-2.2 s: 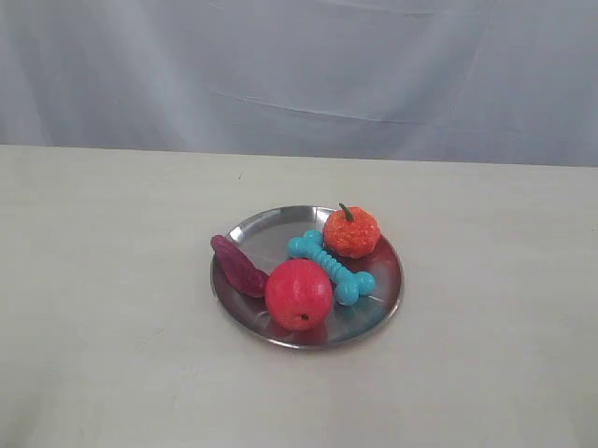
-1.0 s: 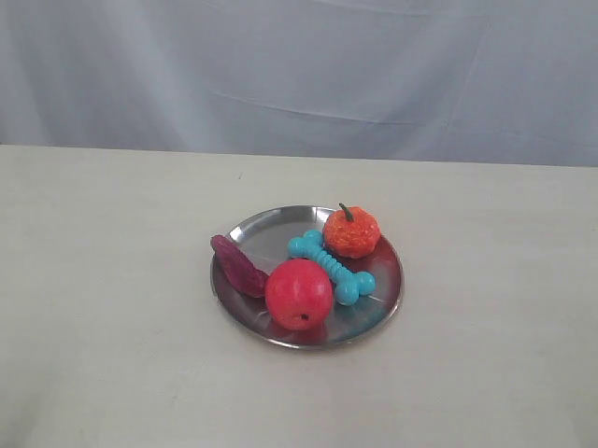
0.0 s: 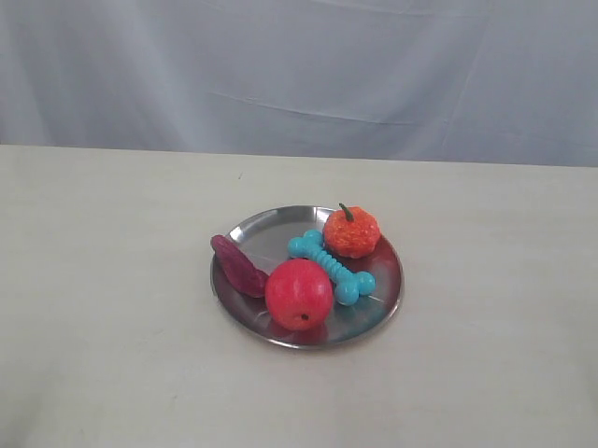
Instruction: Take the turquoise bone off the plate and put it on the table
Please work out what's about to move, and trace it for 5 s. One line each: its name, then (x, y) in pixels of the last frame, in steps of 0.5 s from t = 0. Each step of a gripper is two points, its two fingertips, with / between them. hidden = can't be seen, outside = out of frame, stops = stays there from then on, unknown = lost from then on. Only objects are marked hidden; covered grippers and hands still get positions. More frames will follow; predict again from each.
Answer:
robot's right gripper: outside outside (581, 145)/(581, 145) (422, 183)/(422, 183) (371, 233)/(372, 233) (344, 247)/(344, 247) (334, 249)/(334, 249) (333, 253)/(333, 253) (317, 257)/(347, 246) (317, 267)/(346, 256) (316, 274)/(345, 263)

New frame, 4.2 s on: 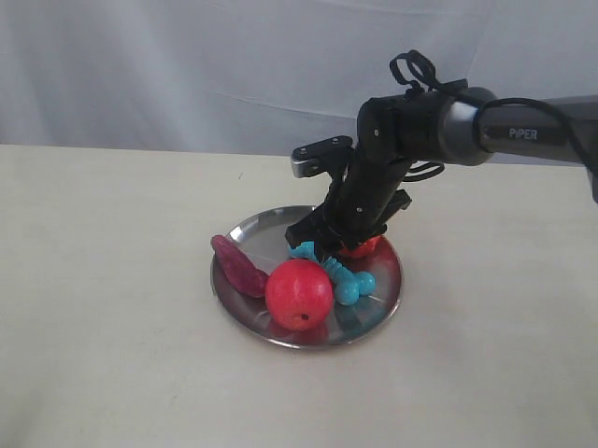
turquoise toy bone: (331, 267) (331, 267) (331, 267) (330, 267) (330, 258) (341, 225) (374, 204) (415, 232) (455, 260) (460, 272) (457, 279)
robot's right gripper: (317, 258)/(347, 246) (316, 271)/(346, 260) (316, 274)/(345, 263) (316, 274)/(345, 263) (321, 271)/(339, 264) (321, 222)/(341, 216) (378, 185)/(404, 180) (483, 172)/(512, 171) (460, 259)/(486, 260) (442, 275)/(465, 277) (445, 283)/(468, 284)

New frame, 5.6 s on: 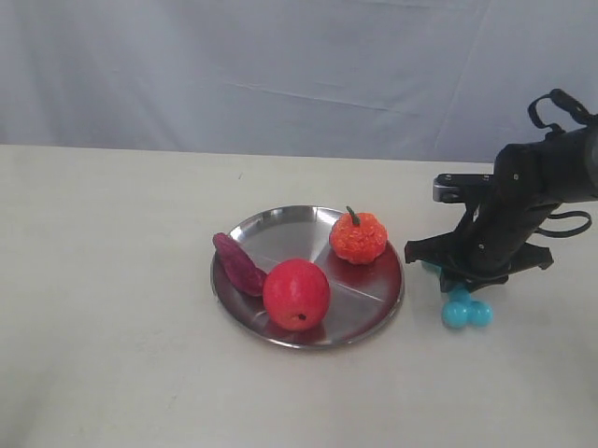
robot's right gripper: (444, 285)/(467, 286) (443, 288)/(466, 289) (442, 288)/(466, 289) (434, 255)/(481, 260) (542, 210)/outside outside outside outside outside outside outside

